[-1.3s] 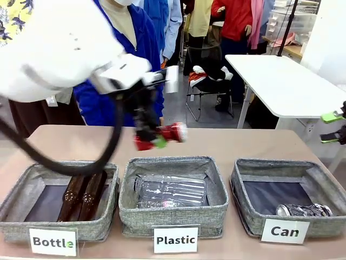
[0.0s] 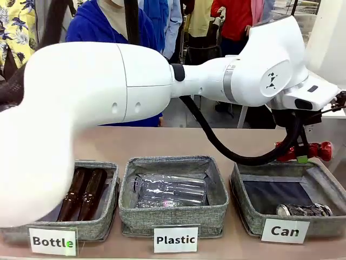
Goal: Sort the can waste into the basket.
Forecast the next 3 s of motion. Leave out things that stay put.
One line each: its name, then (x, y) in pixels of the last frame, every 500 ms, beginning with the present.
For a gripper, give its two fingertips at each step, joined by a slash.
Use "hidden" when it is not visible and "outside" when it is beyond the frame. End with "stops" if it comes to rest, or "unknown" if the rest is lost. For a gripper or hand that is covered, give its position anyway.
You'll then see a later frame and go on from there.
crushed red can: (303, 151) (297, 170) (291, 189) (285, 189) (289, 192) (287, 190) (287, 189)
robot's left gripper: (303, 159)/(301, 153) (305, 162)/(300, 149) (300, 162)/(292, 142) (263, 131)/(247, 119) (180, 125)/(160, 122) (87, 159)/(81, 166) (86, 159)/(81, 167)
robot's right gripper: outside outside outside outside (272, 143)/(270, 127) (242, 148)/(244, 128) (243, 148)/(245, 127)

